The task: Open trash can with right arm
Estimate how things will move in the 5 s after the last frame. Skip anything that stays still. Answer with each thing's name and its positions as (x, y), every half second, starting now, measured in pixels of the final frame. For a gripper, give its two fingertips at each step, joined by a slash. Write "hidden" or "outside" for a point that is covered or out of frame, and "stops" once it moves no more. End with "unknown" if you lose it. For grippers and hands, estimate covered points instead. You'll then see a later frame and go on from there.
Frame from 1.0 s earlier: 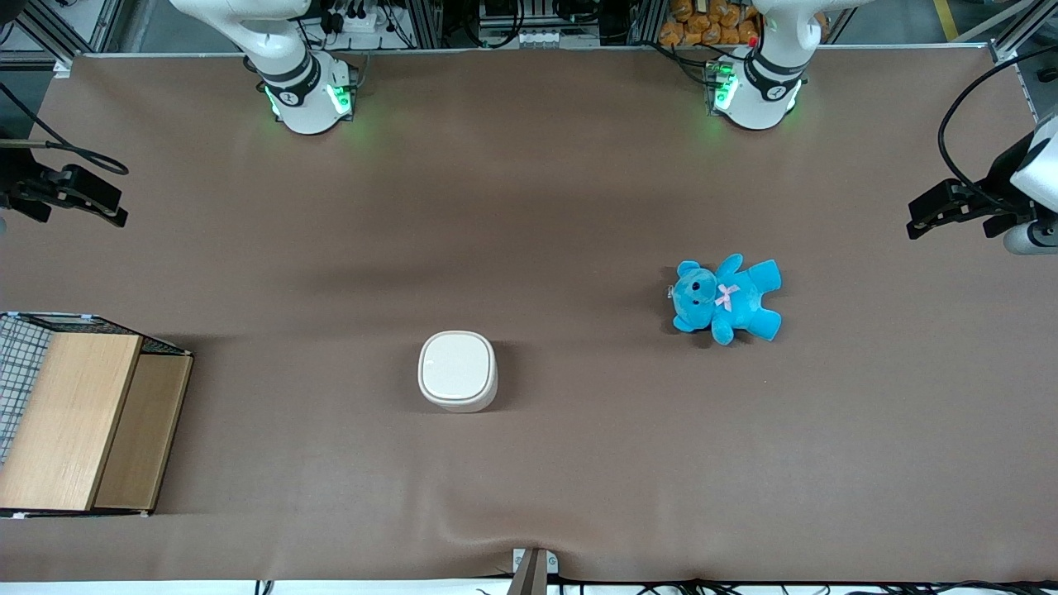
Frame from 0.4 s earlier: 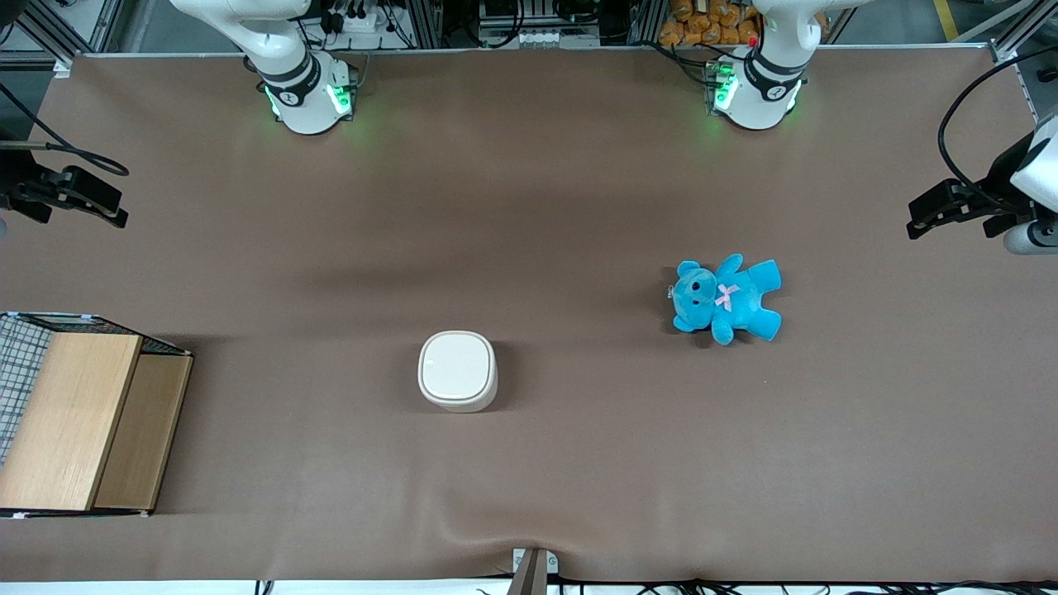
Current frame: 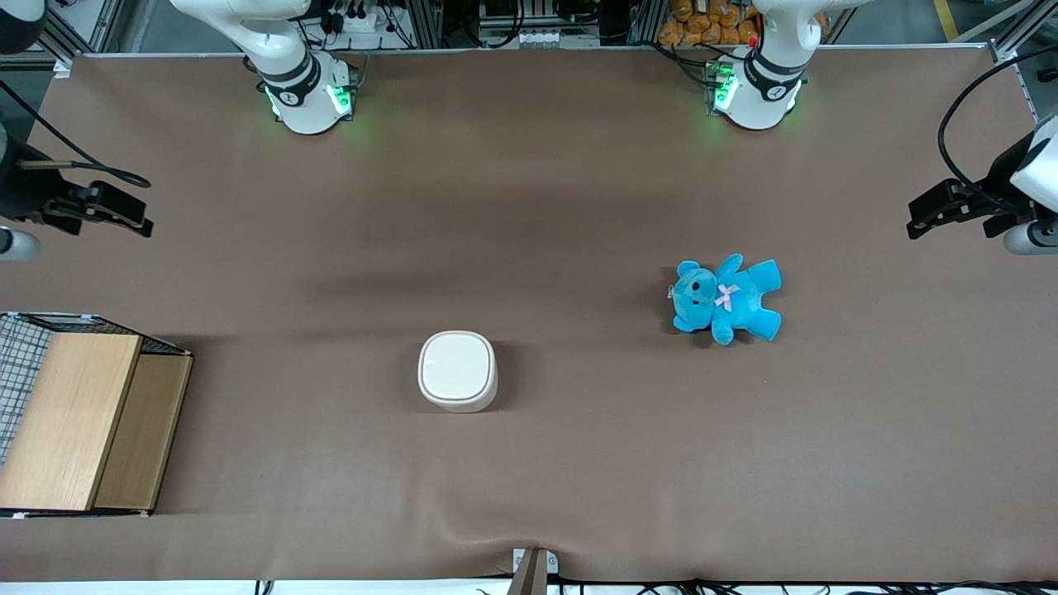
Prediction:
gripper: (83, 230)/(149, 231) (150, 267)/(211, 263) (223, 291)/(263, 290) (300, 329)/(310, 329) (378, 342)/(379, 342) (424, 352)/(424, 352) (425, 371)/(425, 371) stops

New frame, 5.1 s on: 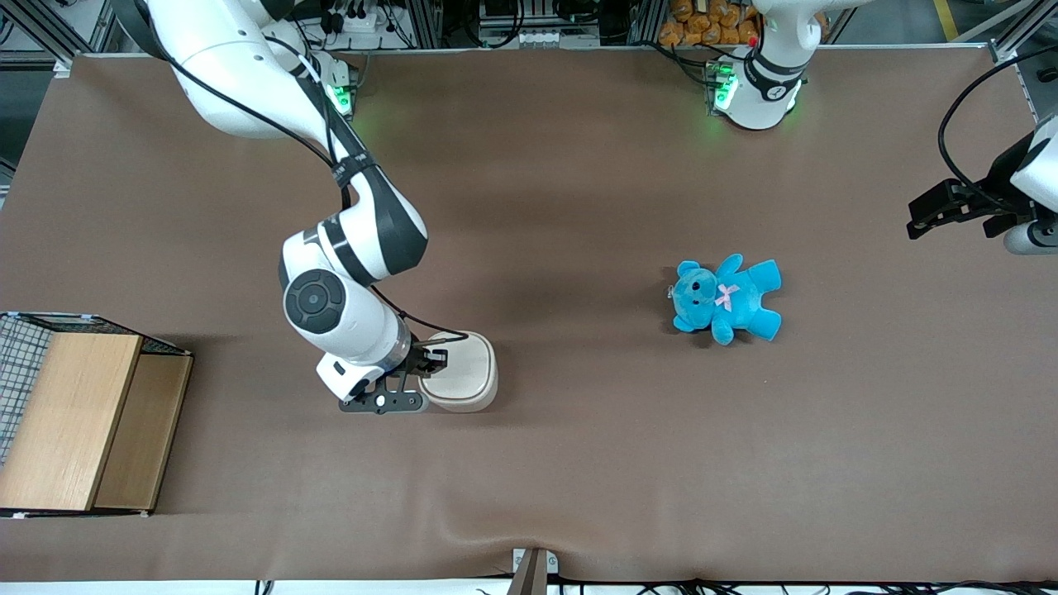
gripper: (428, 373)/(428, 373) (443, 364)/(443, 364) (450, 334)/(453, 334) (359, 320)/(396, 325) (247, 315)/(300, 316) (176, 293)/(239, 291) (113, 224)/(180, 227) (93, 202)/(162, 204) (66, 209)/(137, 211) (57, 210)/(128, 212) (57, 212)/(129, 213)

